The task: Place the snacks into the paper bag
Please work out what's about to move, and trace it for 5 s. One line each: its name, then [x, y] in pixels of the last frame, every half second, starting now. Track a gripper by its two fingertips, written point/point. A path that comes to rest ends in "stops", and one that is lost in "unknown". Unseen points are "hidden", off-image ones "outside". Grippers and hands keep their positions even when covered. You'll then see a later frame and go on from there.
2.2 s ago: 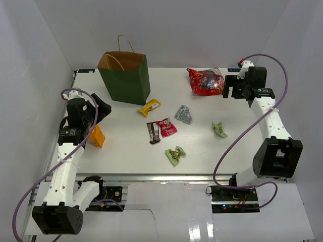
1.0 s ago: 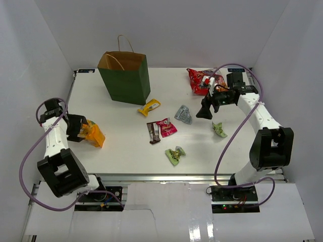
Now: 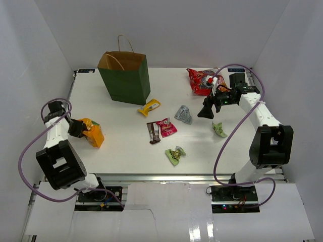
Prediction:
orange snack bag: [92, 133] [90, 115] [90, 89] [98, 55] [115, 38] [122, 51] hidden hidden hidden hidden hidden
yellow snack bar: [149, 107] [149, 107] [149, 107] [149, 107] [149, 107] [149, 107] [151, 108] [155, 109] stops
robot's left gripper: [85, 134]/[86, 130] [86, 110]/[86, 109] [84, 87]/[84, 86] [87, 42]/[87, 41] [111, 22]/[111, 21] [118, 43]/[118, 42] [117, 49]/[116, 42] [112, 44]/[112, 33] [87, 82]/[99, 73] [96, 124]/[106, 114] [99, 126]/[108, 116]
robot's right gripper: [198, 115]/[203, 104] [197, 115]/[202, 104] [197, 114]/[202, 103] [197, 113]/[203, 102] [197, 113]/[203, 102] [197, 113]/[203, 103] [197, 113]/[203, 102] [198, 104]/[206, 96] [197, 81]/[212, 78] [195, 83]/[206, 83] [201, 84]/[202, 84]

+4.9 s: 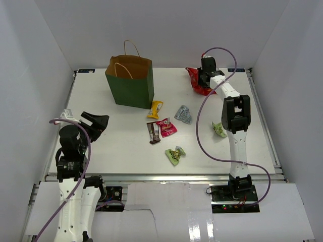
large red snack bag: [204, 82] [201, 84] [180, 75] [167, 58] [136, 58] [135, 57] [132, 61] [132, 67] [130, 73] [125, 81] [125, 81]
robot's left gripper: [98, 126]/[107, 116] [100, 127]/[109, 117] [101, 127]/[109, 118] [103, 126]/[111, 117] [105, 126]/[113, 118] [107, 128]/[114, 119] [108, 128]/[115, 119] [109, 128]/[116, 119] [112, 124]/[119, 115] [119, 117]/[126, 108] [145, 136]/[157, 132]
robot's right gripper: [202, 84]/[202, 84] [200, 78]/[200, 78] [185, 62]/[185, 62] [171, 39]/[170, 38] [139, 41]/[139, 41] [135, 40]/[135, 40] [129, 45]/[130, 45] [130, 49]/[131, 48] [131, 46]/[133, 45] [134, 47]/[137, 45] [181, 96]/[188, 87]

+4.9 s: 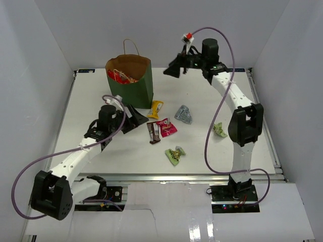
brown snack bar: [153, 133] [154, 132] [154, 131] [162, 91] hidden [135, 78] stops
small light green packet: [219, 130] [219, 130] [219, 130] [219, 130] [219, 130] [219, 130] [219, 129] [220, 129] [212, 117] [152, 66] [131, 62]
robot's left gripper: [137, 125]/[148, 119] [148, 138]/[161, 134] [153, 132]/[157, 131] [163, 102]/[166, 101] [132, 49]/[135, 48] [128, 60]/[142, 54] [128, 60]/[144, 58] [123, 109]/[135, 107] [131, 130]/[142, 127] [137, 148]/[146, 143] [140, 150]/[148, 144]
robot's right gripper: [163, 73]/[168, 65] [198, 119]/[206, 110] [199, 118]/[207, 109] [200, 117]/[208, 108] [201, 116]/[208, 108] [203, 115]/[211, 107] [213, 127]/[227, 122] [215, 135]/[223, 132] [213, 125]/[214, 124] [153, 72]/[153, 71] [129, 68]/[134, 61]

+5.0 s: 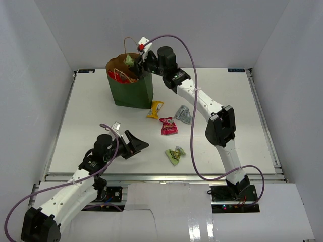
small light green packet: [131, 62] [135, 74] [135, 74] [135, 74] [135, 74] hidden hidden [135, 74] stops
green printed snack packet: [175, 155] [175, 155] [175, 155] [177, 154] [174, 143] [155, 88] [142, 72] [137, 72] stops
silver snack packet: [183, 115] [183, 115] [183, 115] [183, 115] [183, 115] [183, 115] [183, 115] [183, 115] [183, 115] [184, 114] [170, 79]
robot's left gripper: [140, 150]/[148, 144] [156, 152]/[167, 146] [167, 144]/[181, 146] [173, 149]/[180, 155] [177, 151]/[177, 151] [161, 96]/[161, 96] [137, 53]/[137, 53] [127, 56]/[140, 53] [104, 74]/[122, 73] [116, 127]/[128, 123] [121, 137]/[132, 132]
robot's right gripper: [129, 68]/[134, 61] [148, 63]/[157, 50] [199, 124]/[207, 114] [202, 124]/[210, 113] [202, 124]/[209, 114] [199, 123]/[206, 113] [192, 122]/[199, 111] [181, 109]/[194, 106] [180, 116]/[193, 113] [184, 115]/[187, 114] [174, 87]/[176, 85]

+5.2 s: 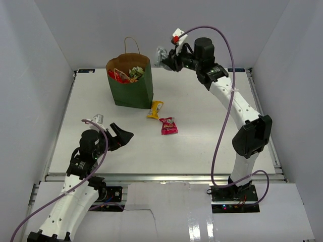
silver snack packet: [163, 59] [127, 57] [131, 71] stops
small pink-red packet: [169, 126] [169, 126] [169, 126] [169, 126] [171, 126] [171, 115] [162, 84] [141, 72] [137, 71] stops
robot's left gripper: [121, 138]/[132, 134] [123, 138]/[134, 134] [143, 144]/[155, 141] [162, 125]/[175, 122] [165, 125]/[171, 124] [169, 122]/[172, 122] [145, 58]/[148, 57] [126, 62]/[136, 58] [123, 45]/[140, 40] [89, 94]/[107, 89] [99, 115]/[114, 108]
robot's right gripper: [162, 61]/[164, 59] [129, 61]/[133, 56] [148, 63]/[158, 49] [198, 123]/[206, 114] [198, 123]/[205, 113] [197, 123]/[205, 114] [197, 123]/[204, 114] [197, 122]/[203, 113] [176, 114]/[184, 108] [151, 107]/[162, 107] [150, 111]/[159, 112]

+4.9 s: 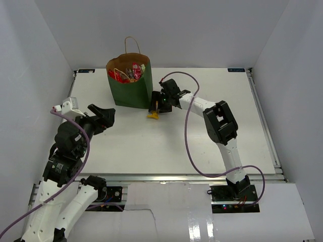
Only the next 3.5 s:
yellow snack bar: [155, 110] [162, 107] [178, 93] [165, 70] [144, 56] [135, 63] [128, 72] [126, 75]
robot's left gripper: [99, 115]/[113, 108] [103, 119]/[117, 112] [113, 123]/[126, 117] [114, 131]/[127, 126] [114, 139]/[125, 133] [114, 139]/[126, 133] [115, 136]/[128, 131] [116, 124]/[130, 122]
robot's right gripper: [149, 111]/[160, 112] [161, 110]/[162, 110] [179, 99]/[180, 98] [167, 76]/[167, 76] [144, 61]/[145, 61] [132, 68]/[137, 59] [156, 75]/[165, 62] [202, 108]/[217, 101]

